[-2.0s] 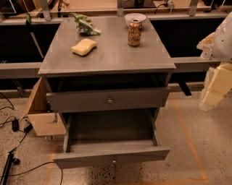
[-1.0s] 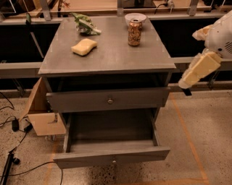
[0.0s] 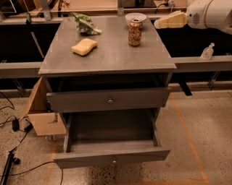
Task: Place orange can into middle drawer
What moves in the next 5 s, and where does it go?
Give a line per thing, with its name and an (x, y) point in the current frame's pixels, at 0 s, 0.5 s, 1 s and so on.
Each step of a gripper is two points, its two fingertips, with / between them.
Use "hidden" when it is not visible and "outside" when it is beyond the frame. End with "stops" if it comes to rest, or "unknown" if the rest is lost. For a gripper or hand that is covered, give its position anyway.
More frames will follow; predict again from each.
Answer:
orange can: (134, 33) (134, 33) (134, 33) (134, 33) (134, 33) (135, 31) (136, 31) (146, 25) (155, 18) (152, 32) (148, 45)
robot gripper: (156, 25)/(185, 2) (153, 25)/(182, 3) (147, 27)/(170, 10) (138, 31)/(155, 21) (128, 33)/(140, 25) (126, 32)/(136, 25) (128, 31)/(136, 26) (137, 25)/(148, 20) (146, 20)/(160, 14) (142, 32)/(157, 27) (139, 45)/(154, 40)

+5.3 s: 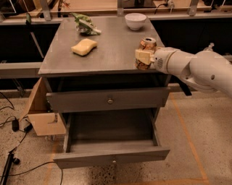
orange can: (146, 53) (148, 66) (148, 82) (140, 99) (132, 109) (127, 112) (117, 118) (111, 124) (105, 127) (101, 129) (98, 133)
robot gripper: (136, 54)/(152, 49) (138, 65)/(154, 62) (138, 81)/(154, 79) (131, 99)/(146, 94) (124, 110)/(138, 104) (120, 113)/(132, 106) (111, 120)/(123, 112) (105, 128)/(114, 117) (100, 131)/(108, 120) (96, 133)/(103, 121) (92, 138)/(99, 124)

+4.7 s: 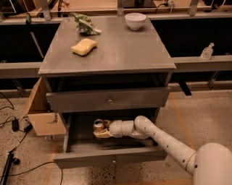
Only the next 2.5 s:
orange can: (99, 129) (98, 134) (99, 137) stops
robot gripper: (94, 133)/(101, 121) (93, 141)/(99, 123) (95, 149)/(100, 120) (100, 137)/(106, 120) (111, 129)/(114, 125) (125, 127)/(127, 124)

